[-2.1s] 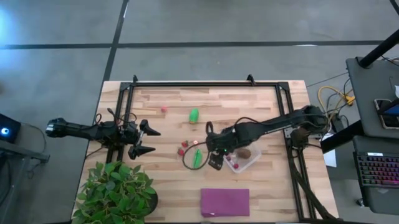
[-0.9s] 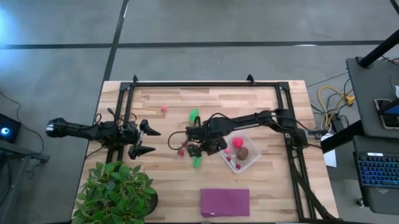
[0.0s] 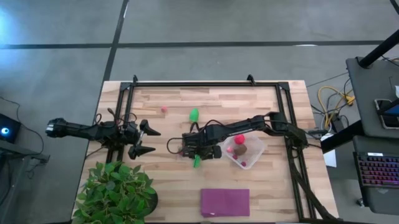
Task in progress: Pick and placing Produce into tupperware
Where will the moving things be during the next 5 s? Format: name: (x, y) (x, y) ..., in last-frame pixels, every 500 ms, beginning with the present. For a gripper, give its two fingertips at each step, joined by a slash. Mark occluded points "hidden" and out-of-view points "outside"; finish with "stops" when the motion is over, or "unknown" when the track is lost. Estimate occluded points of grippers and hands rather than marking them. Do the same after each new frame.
green pea pod: (197, 159) (197, 159) (197, 159) (197, 162) (198, 163) (200, 162) (199, 162) (207, 150) (221, 162) (236, 155) (249, 149)
robot's right gripper: (193, 159)/(201, 160) (193, 157)/(202, 156) (193, 156)/(202, 156) (192, 159)/(200, 159) (194, 166)/(202, 164) (195, 166)/(203, 164) (196, 166)/(200, 164) (205, 152)/(210, 149) (219, 162)/(225, 159) (242, 146)/(249, 145) (247, 150)/(253, 150)

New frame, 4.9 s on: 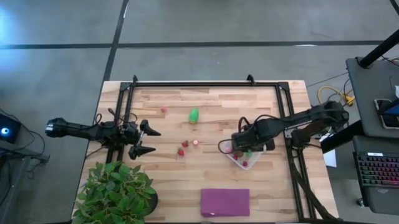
robot's right gripper: (245, 150)/(251, 149) (243, 152)/(253, 150) (213, 145)/(218, 136) (202, 150)/(201, 142) (197, 147)/(195, 139) (195, 148)/(194, 140) (195, 146)/(195, 142) (197, 147)/(197, 142) (198, 146)/(198, 143) (197, 142)/(197, 139) (229, 130)/(230, 126)

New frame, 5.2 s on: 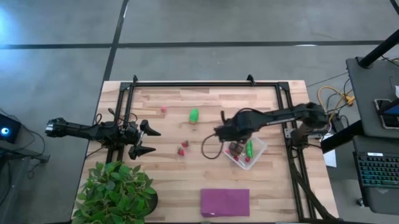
robot's right gripper: (242, 135)/(243, 132) (244, 150)/(249, 145) (209, 147)/(211, 137) (191, 148)/(191, 140) (186, 147)/(185, 139) (184, 149)/(183, 140) (183, 149)/(184, 141) (183, 146)/(184, 139) (184, 145)/(184, 139) (202, 136)/(203, 131) (236, 144)/(239, 139)

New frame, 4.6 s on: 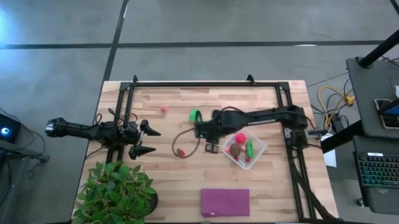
robot's right gripper: (210, 136)/(211, 130) (239, 148)/(243, 143) (237, 155)/(243, 148) (203, 153)/(206, 144) (187, 162)/(188, 152) (176, 159)/(177, 149) (181, 159)/(182, 150) (181, 158)/(182, 149) (183, 158)/(184, 149) (182, 156)/(183, 149) (182, 153)/(183, 148)

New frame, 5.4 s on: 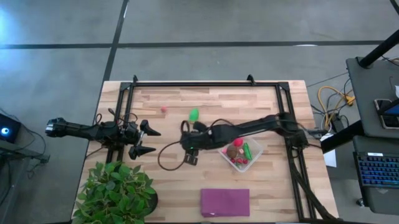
robot's left gripper: (160, 135)/(156, 149) (160, 135)/(157, 149) (160, 135)/(156, 149) (160, 135)/(156, 149) (160, 135)/(156, 149) (160, 135)/(156, 149) (160, 135)/(156, 149) (160, 130)/(156, 143) (145, 104)/(140, 102) (149, 103)/(155, 112) (148, 99)/(157, 112)
robot's right gripper: (185, 148)/(187, 142) (221, 144)/(225, 139) (237, 156)/(241, 152) (236, 158)/(245, 152) (212, 125)/(222, 123) (198, 118)/(206, 118) (192, 115)/(200, 113) (204, 107)/(210, 101) (218, 103)/(223, 96) (228, 100)/(233, 93) (225, 101)/(231, 96)

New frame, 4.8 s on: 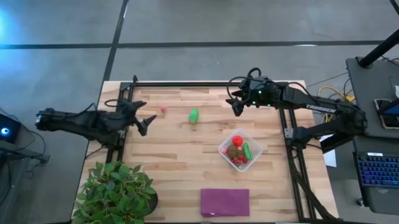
robot's left gripper: (148, 104)/(157, 116) (160, 114)/(163, 129) (163, 113)/(166, 127) (158, 111)/(164, 124) (157, 108)/(162, 121) (156, 116)/(162, 127) (156, 108)/(164, 115) (161, 109)/(169, 116) (158, 104)/(167, 109) (160, 106)/(169, 111) (161, 107)/(168, 111)

